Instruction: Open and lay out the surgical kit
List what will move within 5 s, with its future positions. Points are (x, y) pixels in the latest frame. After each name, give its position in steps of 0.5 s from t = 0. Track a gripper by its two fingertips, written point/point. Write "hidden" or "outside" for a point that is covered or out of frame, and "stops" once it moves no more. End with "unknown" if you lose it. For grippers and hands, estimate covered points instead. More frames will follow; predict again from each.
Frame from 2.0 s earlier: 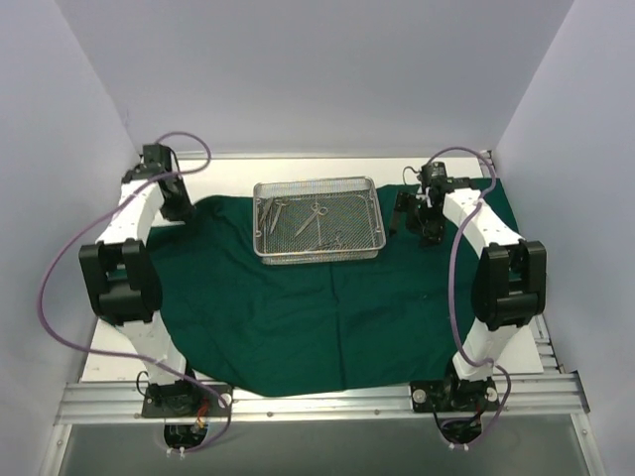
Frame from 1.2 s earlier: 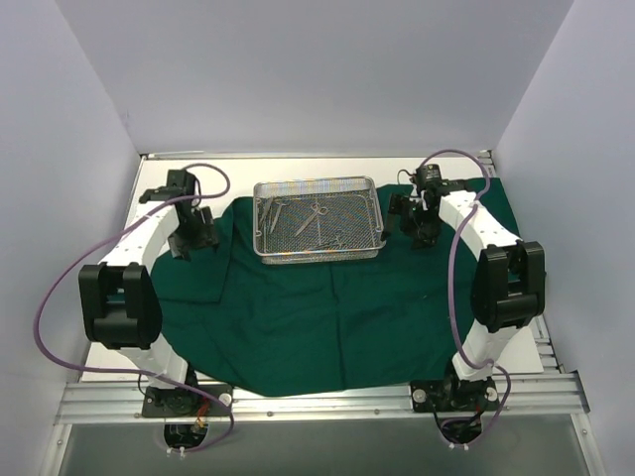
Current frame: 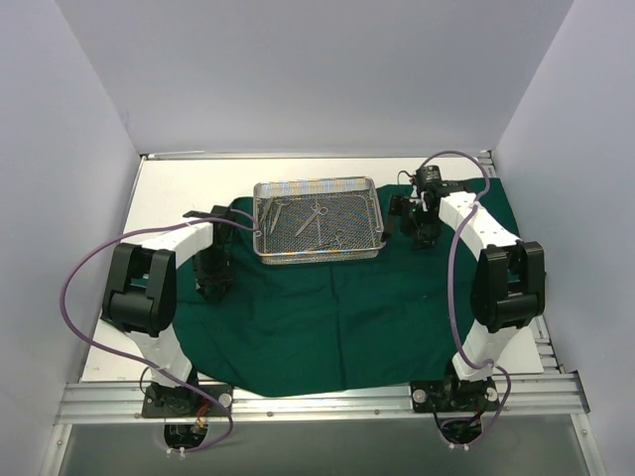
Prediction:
green surgical drape: (327, 288) (327, 288) (327, 288) (326, 286) (322, 284) (321, 284) (321, 284) (320, 283) (321, 278) (321, 274) (320, 272)
left gripper: (210, 300)/(220, 299) (211, 298)/(218, 297) (209, 292)/(214, 292) (189, 266)/(197, 265) (130, 214)/(157, 210) (144, 217)/(176, 209) (180, 237)/(213, 228) (182, 232)/(213, 224) (181, 220)/(210, 210) (173, 210)/(199, 193) (177, 197)/(212, 186)
right gripper: (384, 240)/(418, 249) (384, 240)/(418, 249) (384, 240)/(418, 249) (384, 239)/(417, 249) (382, 236)/(415, 247) (398, 219)/(430, 230) (417, 202)/(448, 214) (414, 210)/(444, 221) (418, 205)/(446, 217) (421, 197)/(448, 213) (388, 199)/(421, 206)

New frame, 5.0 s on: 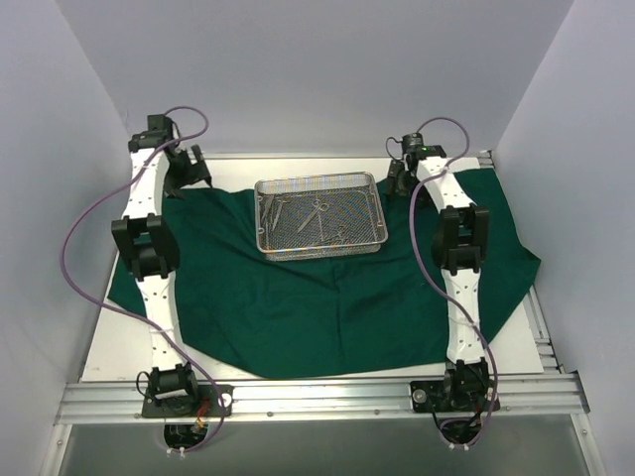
left gripper: (177, 197)/(211, 185) (212, 208)/(245, 203) (210, 212)/(242, 208) (194, 201)/(226, 191) (170, 191)/(207, 177) (179, 234)/(217, 217) (187, 253)/(225, 234) (190, 255)/(228, 236) (193, 256)/(230, 238) stops
right gripper: (388, 199)/(421, 206) (390, 197)/(422, 203) (393, 195)/(425, 202) (399, 183)/(430, 197) (405, 184)/(437, 200) (441, 229)/(473, 243) (449, 268)/(476, 280) (476, 289)/(492, 297) (481, 277)/(498, 286) (464, 245)/(490, 259) (467, 249)/(484, 258)

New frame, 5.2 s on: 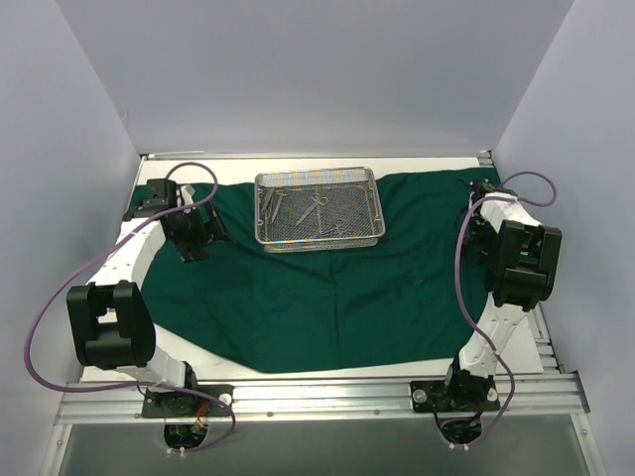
left gripper: (196, 260)/(233, 241) (197, 260)/(234, 242) (198, 264)/(235, 244) (200, 271)/(235, 250) (194, 277)/(229, 257) (175, 285)/(211, 268) (164, 271)/(195, 260) (170, 264)/(187, 258) (173, 263)/(181, 260) (174, 262)/(180, 260) (174, 257)/(180, 255)
right gripper: (472, 253)/(481, 258) (474, 258)/(481, 261) (499, 260)/(505, 263) (546, 266)/(567, 274) (493, 264)/(536, 278) (359, 239)/(394, 247) (343, 241)/(382, 248) (362, 241)/(400, 248) stops

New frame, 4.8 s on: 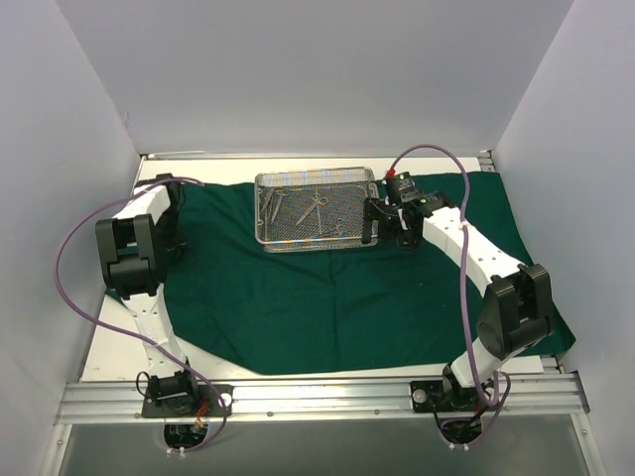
left gripper: (174, 261)/(180, 259) (174, 251)/(180, 249) (175, 261)/(181, 259) (171, 261)/(177, 259) (168, 258)/(174, 256) (144, 274)/(150, 272) (113, 292)/(119, 290) (45, 316)/(125, 286) (147, 292)/(185, 268) (162, 268)/(198, 249) (179, 236)/(214, 224)
right gripper: (365, 243)/(405, 248) (365, 245)/(405, 250) (366, 246)/(405, 251) (366, 246)/(404, 251) (364, 248)/(403, 252) (355, 249)/(394, 253) (341, 260)/(380, 259) (332, 266)/(371, 264) (337, 256)/(376, 253) (363, 241)/(402, 244) (380, 207)/(415, 214)

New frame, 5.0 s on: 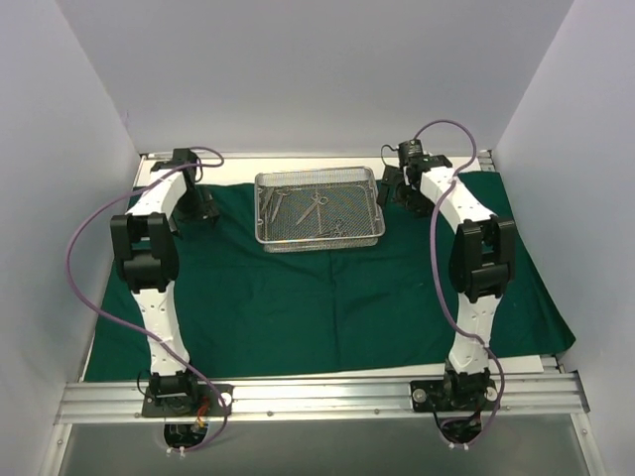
left gripper: (179, 236)/(214, 224) (184, 224)/(213, 220) (181, 220)/(208, 216) (174, 219)/(200, 215) (173, 219)/(201, 214) (180, 217)/(209, 213) (199, 210)/(232, 206) (209, 211)/(241, 205) (210, 213)/(241, 206) (205, 214)/(237, 202) (191, 236)/(224, 222)
right gripper: (380, 207)/(415, 214) (391, 212)/(422, 219) (385, 214)/(415, 224) (382, 213)/(412, 226) (393, 210)/(421, 224) (404, 205)/(434, 214) (390, 200)/(422, 206) (385, 198)/(418, 204) (386, 198)/(418, 204) (391, 193)/(423, 201) (382, 220)/(417, 226)

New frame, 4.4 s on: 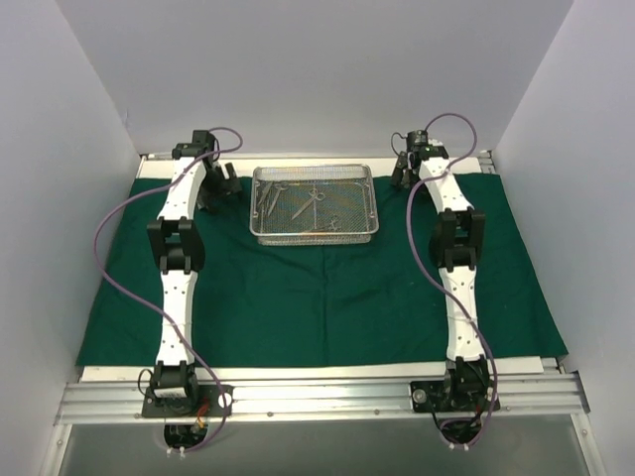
left gripper: (207, 210)/(239, 198) (193, 232)/(226, 219) (179, 254)/(214, 240) (177, 278)/(212, 262) (184, 295)/(218, 280) (181, 306)/(216, 291) (164, 286)/(198, 269) (161, 291)/(191, 276) (150, 272)/(182, 256) (163, 254)/(196, 233) (217, 219)/(247, 201)
right gripper: (393, 189)/(424, 197) (383, 216)/(418, 222) (374, 243)/(412, 247) (363, 270)/(403, 271) (361, 292)/(397, 292) (364, 301)/(401, 301) (370, 281)/(408, 283) (387, 286)/(423, 290) (391, 262)/(427, 268) (385, 233)/(422, 240) (366, 199)/(400, 206)

